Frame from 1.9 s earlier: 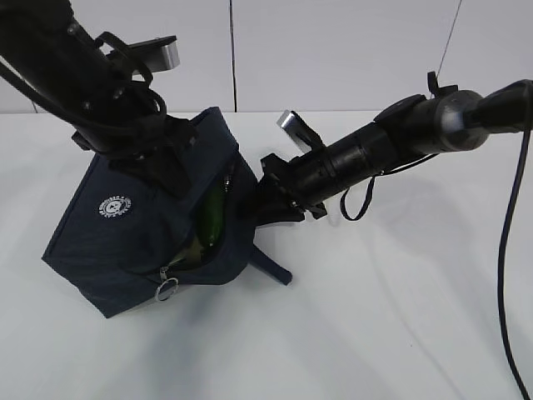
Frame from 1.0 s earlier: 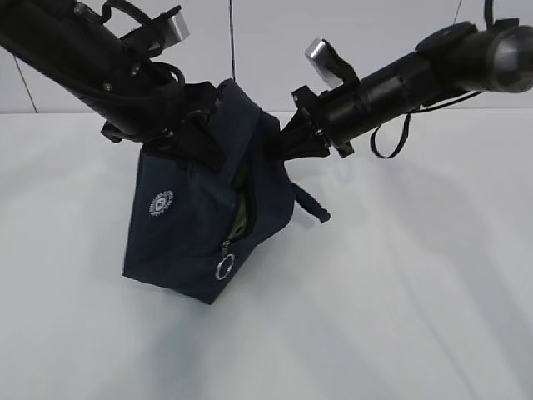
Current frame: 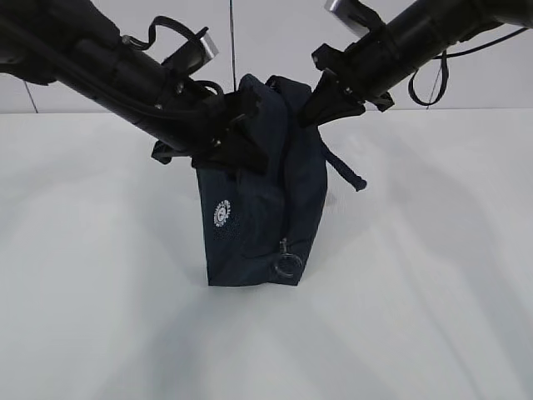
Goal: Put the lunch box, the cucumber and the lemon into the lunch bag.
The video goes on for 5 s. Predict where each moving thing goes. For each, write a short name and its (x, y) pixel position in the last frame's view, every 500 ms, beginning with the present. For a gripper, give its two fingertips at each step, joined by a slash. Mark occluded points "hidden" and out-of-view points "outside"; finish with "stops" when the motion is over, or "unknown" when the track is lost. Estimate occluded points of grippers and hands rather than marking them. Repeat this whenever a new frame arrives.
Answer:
robot's left gripper: (267, 173)/(270, 171) (255, 179)/(283, 167) (198, 127)/(227, 120) (140, 51)/(171, 53) outside outside outside outside outside outside outside
robot's right gripper: (296, 124)/(297, 125) (280, 109)/(297, 119) (274, 20)/(292, 34) outside outside outside outside outside (526, 222)/outside (389, 262)/(416, 246) (345, 279)/(361, 248)

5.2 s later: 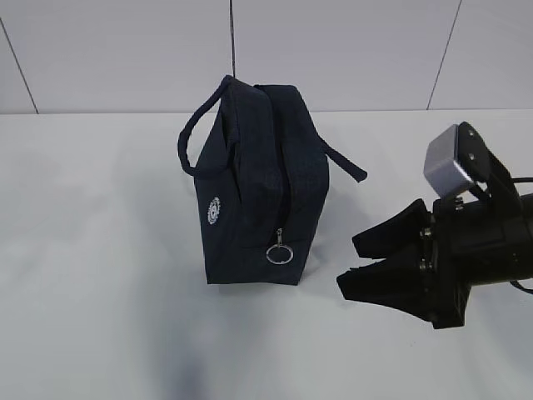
robot's right gripper: (337, 291)/(349, 254) (308, 291)/(316, 255) (293, 289)/(301, 258) (282, 281)/(292, 250) (273, 296)/(282, 261) (263, 303)/(272, 266) (254, 297)/(263, 266) (250, 284)/(256, 264) (253, 281)/(257, 270) (257, 280)/(261, 271) (257, 271)/(262, 264)

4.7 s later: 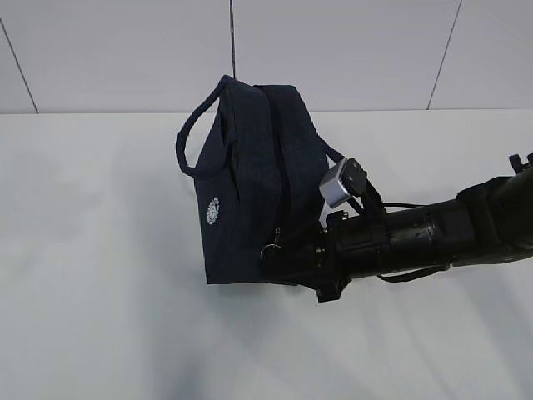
navy lunch bag: (258, 183) (257, 183) (257, 183) (257, 183) (257, 183) (251, 186) (245, 184) (243, 179) stops
robot's left gripper: outside outside outside outside outside outside outside outside (39, 129)/(64, 139) (133, 161)/(161, 173) (184, 171)/(214, 185)
robot's right gripper: (255, 274)/(260, 266) (260, 268)/(260, 267) (248, 263)/(249, 262) (247, 264)/(247, 264) (246, 238)/(247, 237) (246, 219)/(246, 219) (240, 171)/(240, 171) (244, 140)/(244, 139) (243, 131)/(243, 131) (243, 122)/(243, 121) (243, 119)/(244, 119)

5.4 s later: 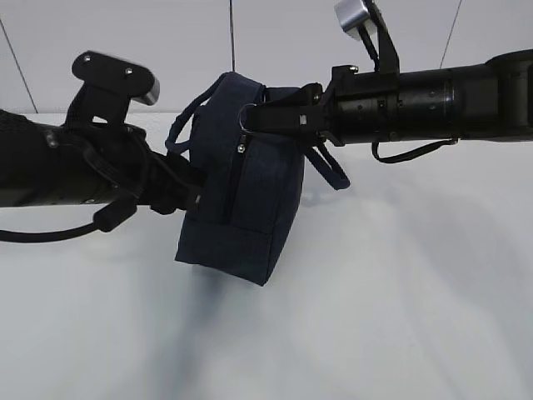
navy lunch bag: (242, 177) (244, 173) (246, 168) (248, 166) (250, 168) (252, 171) (255, 175) (259, 181) (248, 192) (244, 204) (246, 212)
robot's left gripper: (180, 167)/(210, 180) (189, 181)/(214, 193) (203, 166)/(221, 174) (218, 181)/(220, 182) (225, 193)/(225, 193) (229, 193)/(229, 194) (234, 204)/(234, 204) (238, 213)/(238, 213) (221, 230)/(222, 231) (214, 245)/(215, 246) (218, 261)/(218, 262)
robot's right gripper: (244, 119)/(244, 119) (244, 119)/(244, 119) (244, 119)/(244, 119) (245, 119)/(245, 119) (247, 106)/(248, 106) (247, 80)/(247, 80) (257, 77)/(257, 77) (263, 79)/(264, 79) (263, 55)/(263, 55) (264, 66)/(265, 66) (266, 76)/(267, 76)

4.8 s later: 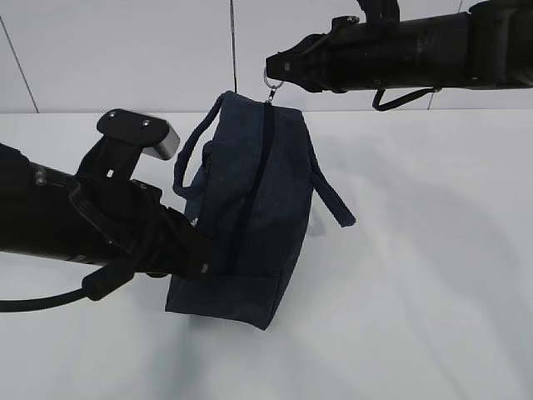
navy lunch bag: (246, 209) (246, 214) (246, 215) (245, 216) (242, 217) (242, 217) (242, 217) (239, 218) (235, 219) (226, 219) (203, 200)
robot's left gripper: (216, 254)/(217, 254) (218, 263)/(218, 263) (218, 265)/(219, 265) (217, 265)/(218, 265) (204, 251)/(230, 266) (157, 193)/(184, 197) (161, 108)/(187, 107) (197, 122)/(223, 120) (213, 156)/(238, 155) (219, 159)/(220, 159) (208, 142)/(208, 142)
robot's right gripper: (266, 69)/(267, 69) (262, 74)/(262, 74) (257, 82)/(257, 82) (251, 80)/(252, 80) (247, 79)/(247, 79) (245, 79)/(245, 79) (244, 79)/(244, 79) (244, 79)/(244, 79) (243, 79)/(244, 79) (243, 79)/(243, 79) (250, 67)/(250, 67)

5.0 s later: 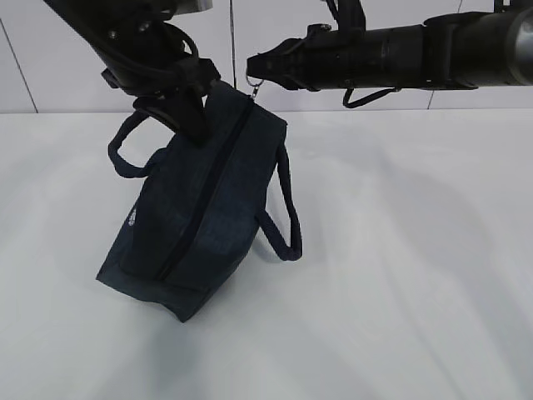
navy lunch bag: (202, 201) (213, 190) (224, 179) (224, 167) (221, 162) (232, 161) (253, 161) (267, 163) (264, 169) (260, 174) (259, 176)
robot's left gripper: (208, 143)/(208, 143) (204, 126)/(204, 126) (219, 113)/(219, 113) (222, 92)/(222, 92) (223, 85)/(223, 85) (226, 105)/(226, 105) (234, 125)/(234, 125) (286, 74)/(286, 74) (290, 104)/(290, 104) (245, 124)/(250, 120) (192, 106)/(220, 89)
robot's right gripper: (248, 68)/(248, 68) (265, 63)/(265, 63) (267, 63)/(268, 63) (273, 61)/(274, 61) (271, 58)/(272, 58) (269, 51)/(277, 53) outside outside outside outside outside

